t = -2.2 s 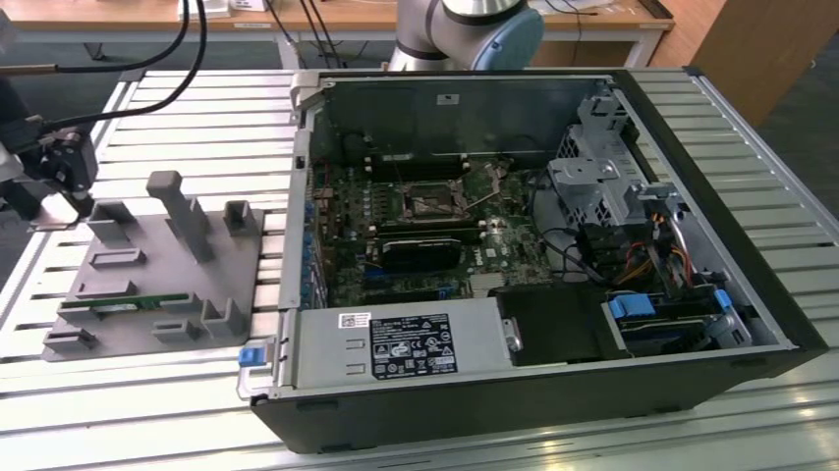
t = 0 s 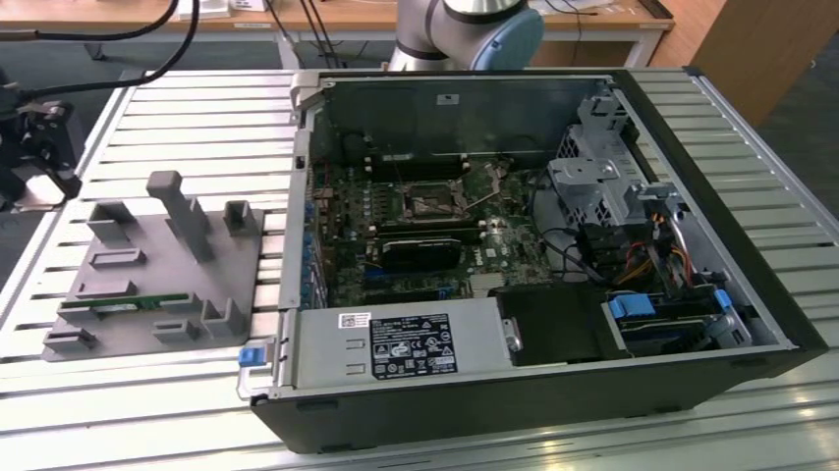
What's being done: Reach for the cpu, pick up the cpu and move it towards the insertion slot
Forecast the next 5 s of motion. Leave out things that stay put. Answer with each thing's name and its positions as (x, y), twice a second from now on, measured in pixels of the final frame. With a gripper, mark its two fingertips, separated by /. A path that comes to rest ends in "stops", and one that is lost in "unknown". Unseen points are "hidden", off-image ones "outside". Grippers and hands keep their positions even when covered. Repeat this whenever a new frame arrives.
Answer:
silver square CPU: (41, 192) (35, 186) (29, 179) (24, 173) (19, 167) (16, 161) (12, 157) (9, 151) (7, 144) (5, 136) (3, 129)
black two-finger gripper: (16, 199)/(73, 194) (10, 192)/(68, 186) (4, 185)/(62, 179) (0, 178)/(57, 171) (0, 172)/(53, 166) (0, 167)/(51, 161) (0, 163)/(48, 156) (0, 157)/(44, 150) (0, 149)/(38, 143) (0, 142)/(33, 137) (0, 135)/(27, 130)

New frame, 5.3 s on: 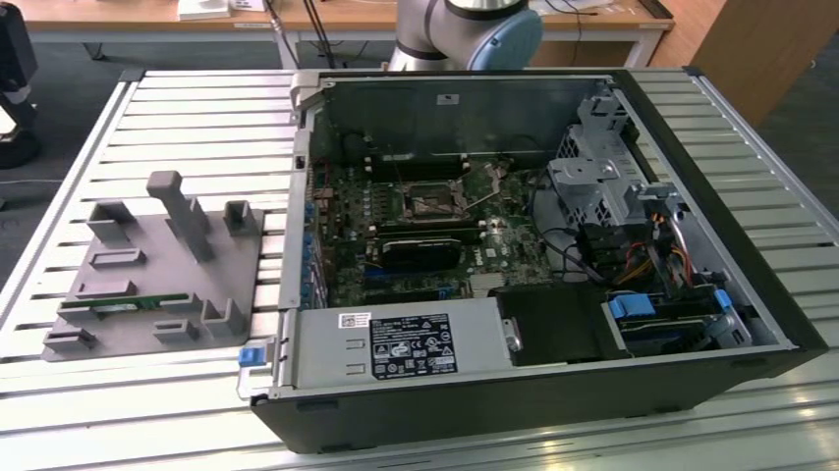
silver square CPU: (1, 124) (1, 117) (1, 110) (0, 104) (1, 99) (5, 98) (11, 97) (21, 97) (33, 97) (44, 96) (55, 96)
black two-finger gripper: (0, 131)/(24, 126) (0, 123)/(22, 118) (0, 115)/(21, 110) (0, 107)/(19, 103) (0, 102)/(23, 98) (0, 102)/(36, 98) (0, 102)/(48, 98) (0, 102)/(59, 98) (7, 101)/(71, 97) (16, 101)/(82, 97) (26, 101)/(92, 97)

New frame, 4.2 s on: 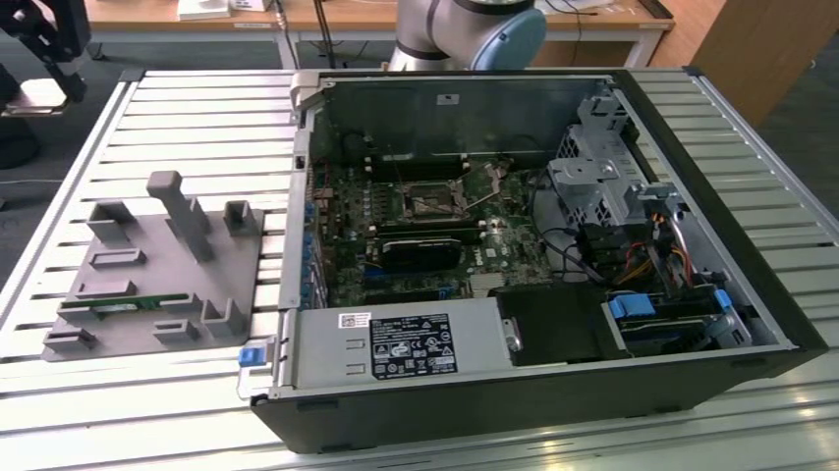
silver square CPU: (38, 97) (49, 96) (59, 96) (69, 96) (79, 96) (88, 95) (97, 94) (106, 94) (120, 94) (135, 94) (151, 93)
black two-finger gripper: (9, 101)/(76, 97) (20, 101)/(86, 97) (30, 100)/(96, 97) (41, 99)/(106, 97) (51, 99)/(116, 97) (60, 99)/(126, 97) (69, 98)/(134, 97) (79, 98)/(142, 97) (93, 98)/(155, 97) (108, 98)/(169, 96) (123, 97)/(184, 96)

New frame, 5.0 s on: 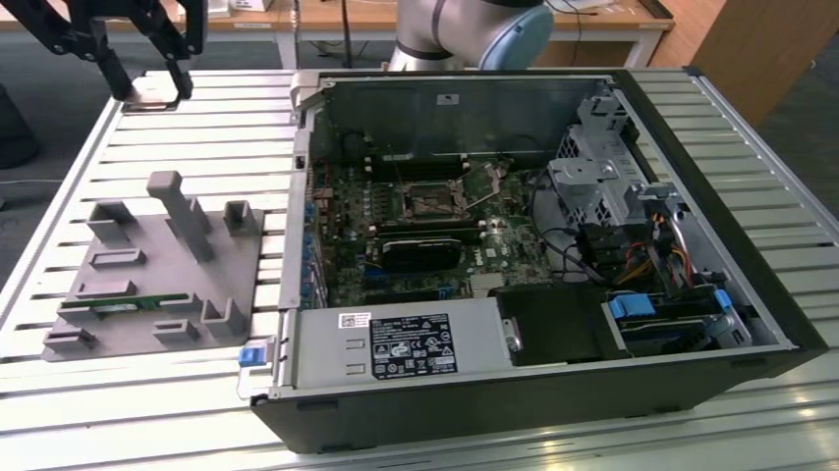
silver square CPU: (151, 93) (164, 92) (178, 91) (191, 90) (202, 89) (218, 88) (231, 87) (246, 86) (267, 84) (288, 82) (308, 80)
black two-finger gripper: (123, 97)/(184, 96) (137, 96)/(197, 95) (151, 95)/(210, 93) (164, 94)/(222, 92) (175, 94)/(234, 92) (191, 93)/(249, 92) (204, 92)/(262, 91) (218, 91)/(276, 90) (240, 89)/(297, 88) (262, 87)/(317, 86) (281, 85)/(336, 84)

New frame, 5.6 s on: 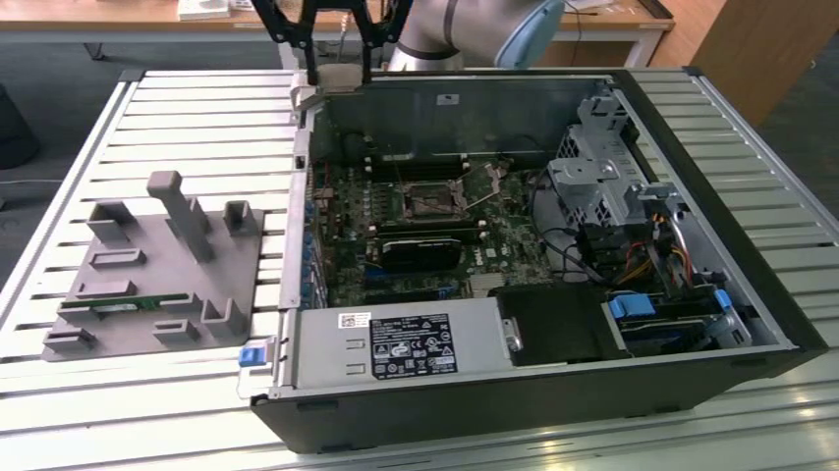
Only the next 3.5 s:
silver square CPU: (340, 79) (358, 79) (374, 78) (389, 76) (402, 74) (407, 70) (415, 67) (425, 65)
black two-finger gripper: (313, 84)/(367, 82) (331, 85)/(384, 83) (348, 84)/(400, 83) (363, 83)/(415, 81) (376, 80)/(427, 79) (383, 77)/(432, 75) (391, 74)/(439, 73) (402, 71)/(449, 71)

